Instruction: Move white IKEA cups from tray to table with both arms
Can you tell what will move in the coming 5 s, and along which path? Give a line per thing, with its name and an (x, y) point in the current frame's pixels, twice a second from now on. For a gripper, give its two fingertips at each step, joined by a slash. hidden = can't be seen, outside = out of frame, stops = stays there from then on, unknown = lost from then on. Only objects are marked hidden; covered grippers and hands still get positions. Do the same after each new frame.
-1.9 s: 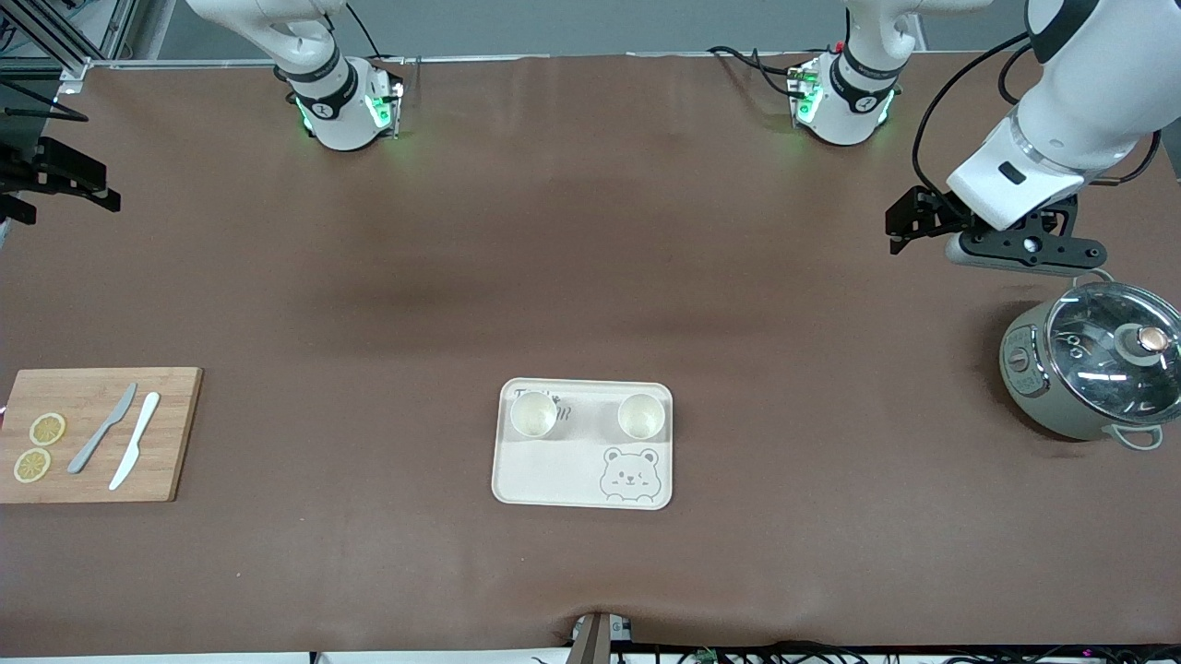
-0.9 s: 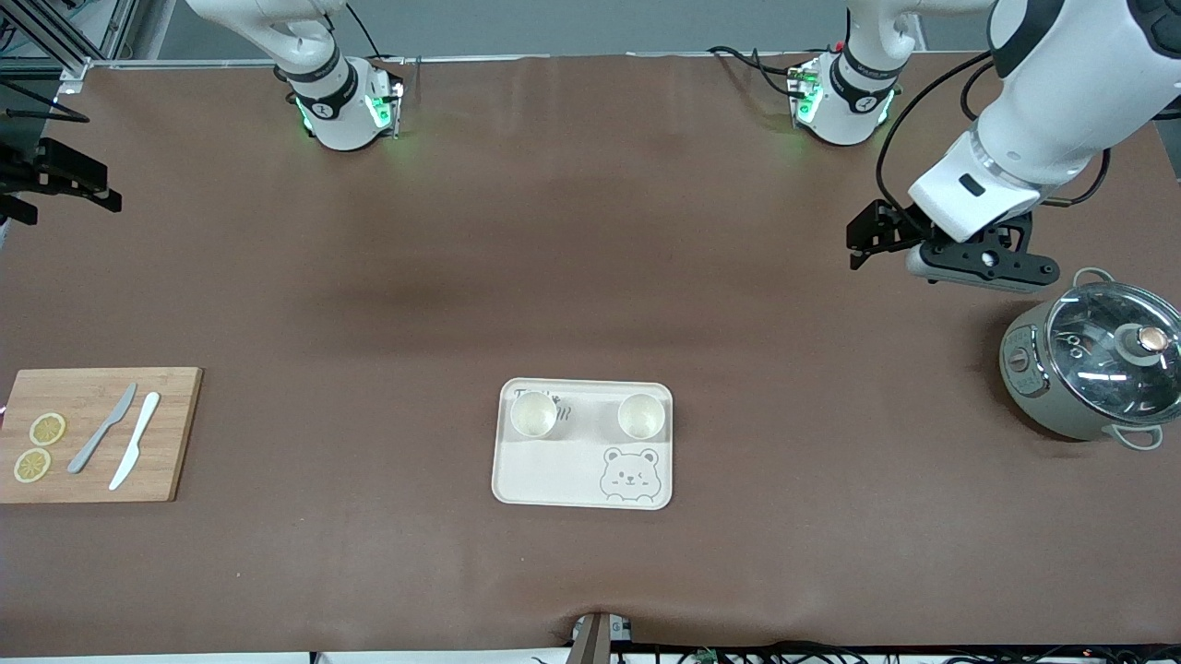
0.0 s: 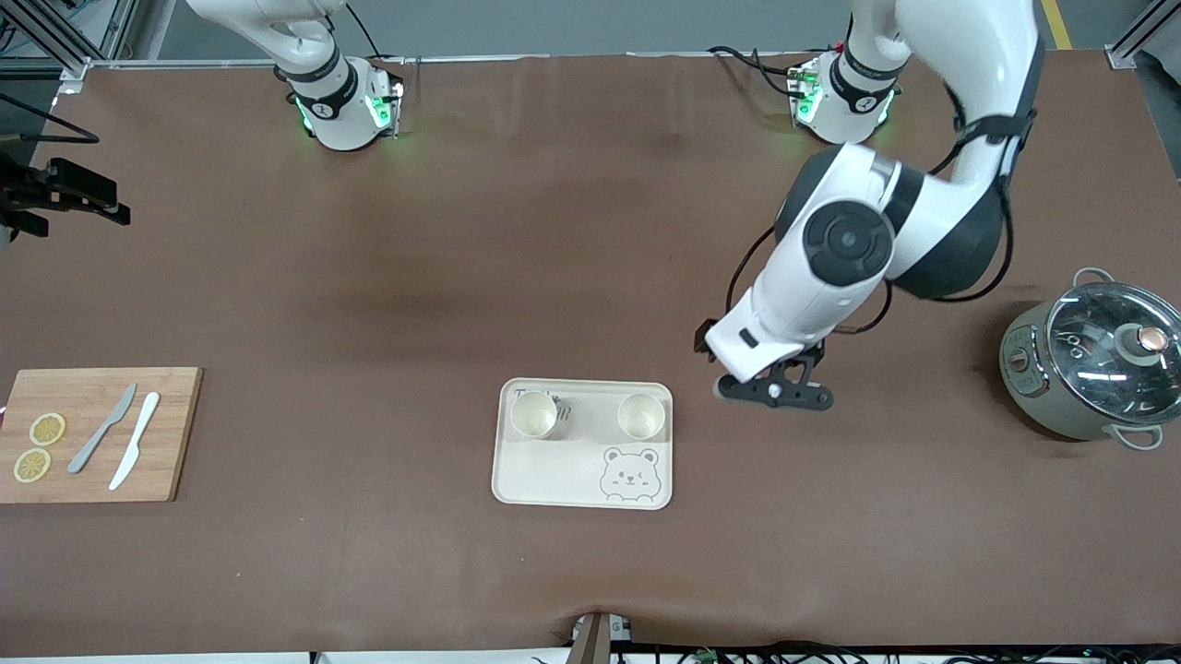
robot's left gripper: (714, 355)/(777, 363) (676, 388)/(735, 397) (657, 404)/(714, 412) (644, 410)/(697, 417) (644, 411)/(696, 418) (637, 416)/(688, 422) (631, 414)/(681, 420) (632, 415)/(682, 421) (643, 420)/(677, 424) (658, 425)/(660, 425) (657, 425)/(658, 425)
robot's right gripper: (51, 229)/(127, 217) (66, 240)/(140, 228) (81, 252)/(153, 241) (76, 252)/(147, 241) (78, 256)/(148, 246) (113, 274)/(177, 264) (152, 273)/(209, 271) (159, 272)/(216, 272) (175, 274)/(230, 279) (216, 286)/(270, 301) (277, 302)/(327, 329)

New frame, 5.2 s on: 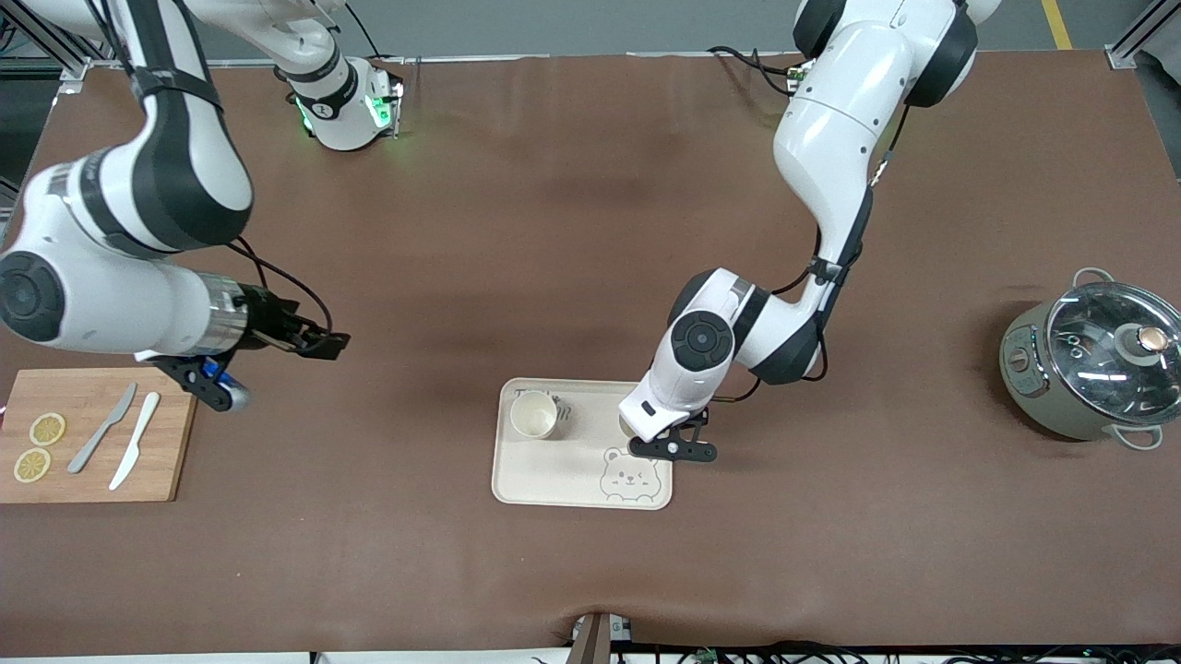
white cup: hidden hidden (706, 385) (736, 347) (778, 323) (811, 311) (851, 291) (853, 288) (849, 297) stops
white cup: (535, 413) (535, 413) (535, 413) (535, 413) (535, 413) (535, 413) (535, 413) (535, 413) (534, 413) (517, 412) (468, 399)
robot's left gripper: (657, 427)/(659, 427) (682, 422)/(684, 422) (723, 391)/(725, 391) (757, 352)/(760, 352) (806, 331)/(809, 331) (825, 320)/(827, 321) (869, 304)/(871, 305) (866, 298)/(868, 299) (860, 309)/(862, 310) (860, 309)/(862, 310) (847, 305)/(871, 314)
robot's right gripper: (298, 309)/(345, 339) (340, 328)/(383, 363) (384, 343)/(425, 378) (415, 356)/(450, 396) (468, 364)/(500, 405) (491, 374)/(520, 415) (506, 380)/(533, 420) (519, 386)/(535, 409) (528, 401)/(529, 402) (511, 400)/(512, 402) (448, 387)/(449, 388)

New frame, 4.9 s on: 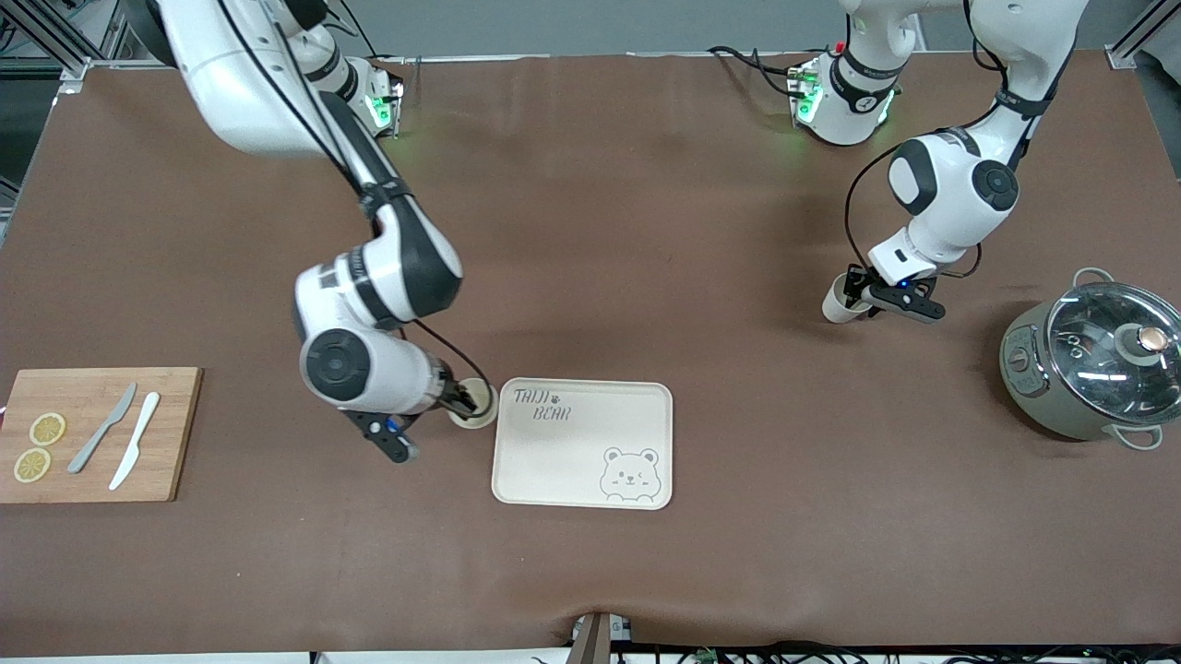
white cup: (472, 402) (428, 376) (366, 360) (330, 354) (305, 351) (279, 349) stops
robot's left gripper: (848, 306)/(869, 313) (843, 303)/(886, 318) (845, 304)/(889, 319) (852, 294)/(898, 312) (881, 302)/(931, 318) (872, 317)/(926, 331) (841, 316)/(901, 325) (847, 318)/(911, 324) (870, 312)/(938, 317) (886, 311)/(956, 318) (915, 308)/(987, 315)
robot's right gripper: (458, 389)/(459, 390) (409, 365)/(411, 366) (346, 352)/(347, 353) (284, 354)/(286, 354) (267, 354)/(269, 354) (255, 350)/(256, 350) (251, 350)/(260, 349) (251, 350)/(261, 349) (238, 351)/(270, 348) (231, 343)/(278, 338) (209, 342)/(259, 334)

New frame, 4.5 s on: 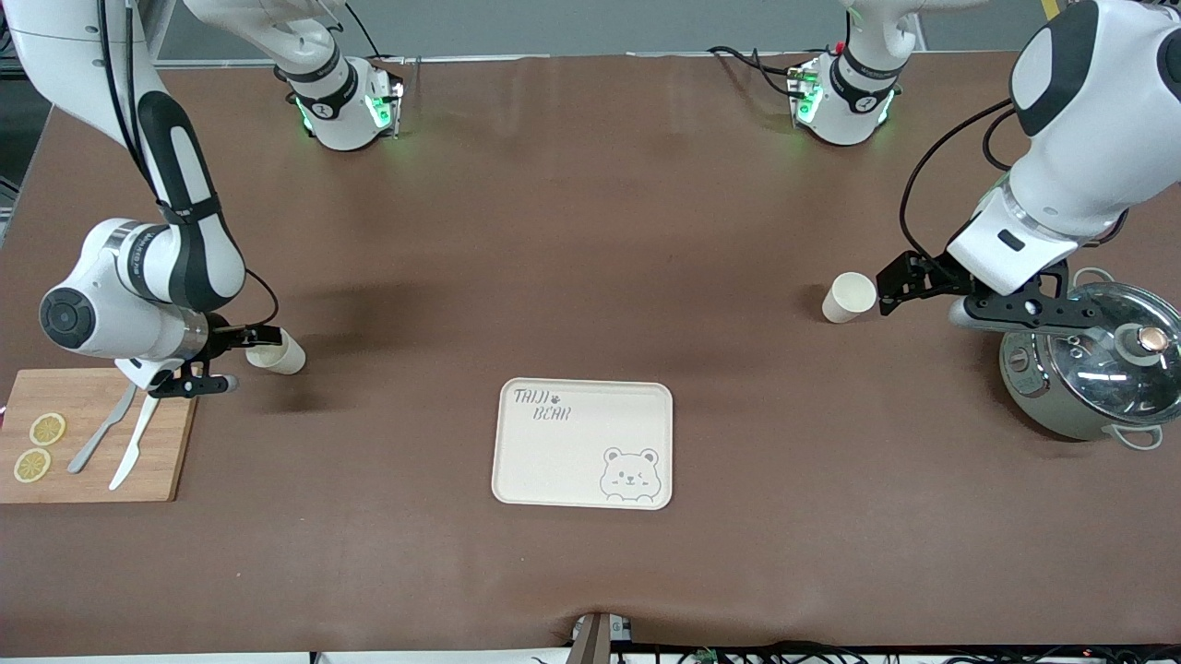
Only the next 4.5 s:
robot's left gripper: (885, 311)/(955, 317) (914, 309)/(985, 316) (941, 293)/(1015, 302) (946, 291)/(1020, 301) (950, 291)/(1025, 299) (948, 285)/(1023, 292) stops
robot's right gripper: (230, 344)/(277, 339) (213, 340)/(263, 333) (176, 340)/(231, 329) (142, 349)/(204, 343) (135, 321)/(196, 316) (98, 298)/(165, 291) (52, 259)/(123, 251) (55, 225)/(126, 220) (60, 220)/(132, 220) (72, 208)/(144, 208)

